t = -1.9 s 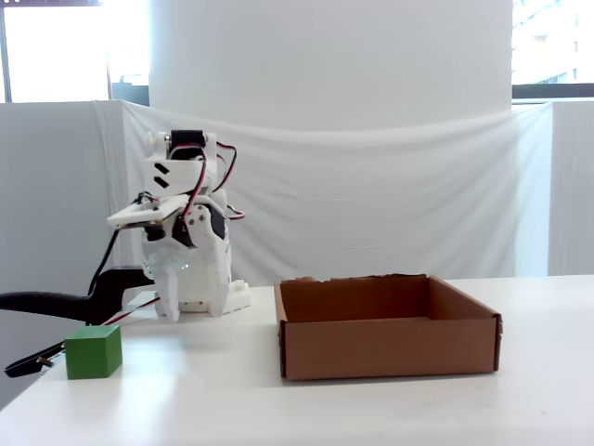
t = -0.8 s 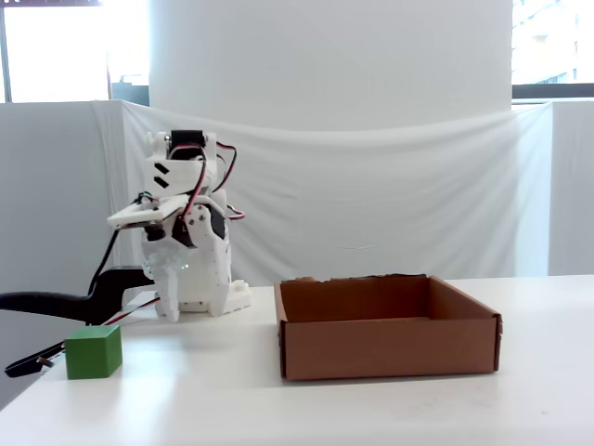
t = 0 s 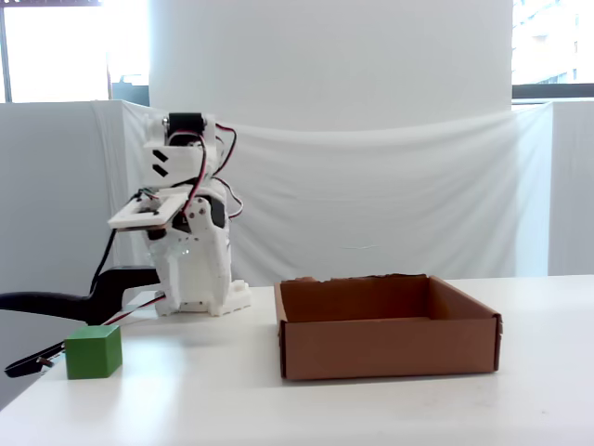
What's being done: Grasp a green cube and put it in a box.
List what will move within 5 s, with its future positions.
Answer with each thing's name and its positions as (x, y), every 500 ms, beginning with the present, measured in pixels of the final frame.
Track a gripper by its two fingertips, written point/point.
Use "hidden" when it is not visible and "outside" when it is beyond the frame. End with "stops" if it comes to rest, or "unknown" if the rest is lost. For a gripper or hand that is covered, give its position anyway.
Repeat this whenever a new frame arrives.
green cube: (94, 352) (94, 352) (94, 352) (94, 352) (94, 352) (96, 352) (101, 346) (120, 322) (150, 295) (230, 264) (313, 270)
gripper: (184, 351)/(200, 350) (127, 311)/(158, 310) (63, 327)/(100, 326) (69, 371)/(107, 370) (68, 394)/(105, 393) (83, 408)/(107, 407) (85, 408)/(100, 408) (98, 388)/(112, 387) (132, 350)/(146, 349) (210, 308)/(223, 307) (296, 307)/(307, 305)

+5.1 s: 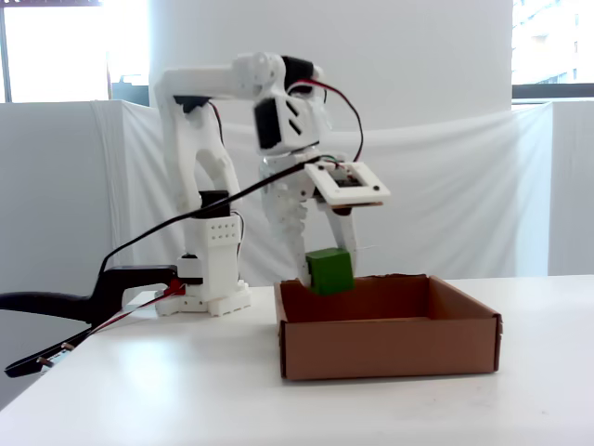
green cube: (329, 271) (344, 318) (337, 319) stops
gripper: (309, 312)/(320, 309) (329, 353)/(344, 349) (294, 305)/(315, 301) (200, 319)/(219, 315) (188, 347)/(200, 345) (189, 363)/(201, 362) stops

